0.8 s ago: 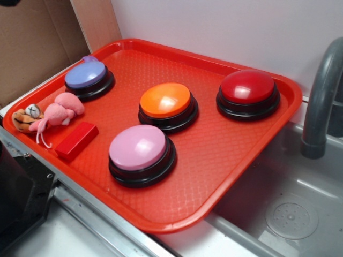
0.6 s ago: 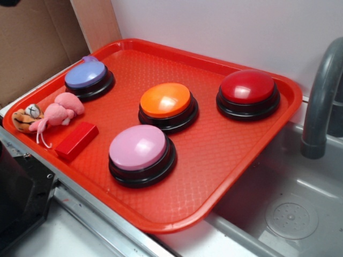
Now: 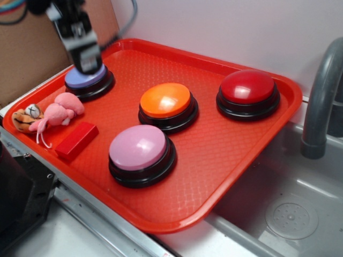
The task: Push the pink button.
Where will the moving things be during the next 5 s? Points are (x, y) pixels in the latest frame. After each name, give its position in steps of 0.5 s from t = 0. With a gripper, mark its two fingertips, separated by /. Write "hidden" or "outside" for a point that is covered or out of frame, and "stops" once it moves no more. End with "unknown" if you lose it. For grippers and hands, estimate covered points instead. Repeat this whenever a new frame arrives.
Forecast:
robot's right gripper: (76, 47)/(93, 69) (141, 118)/(150, 149) (151, 125)/(155, 157) (138, 134)/(138, 167) (141, 126)/(140, 159) (141, 126)/(141, 159) (149, 134)/(150, 167) (137, 110)/(136, 143) (127, 100)/(127, 132) (113, 97)/(114, 127) (108, 87)/(110, 117)

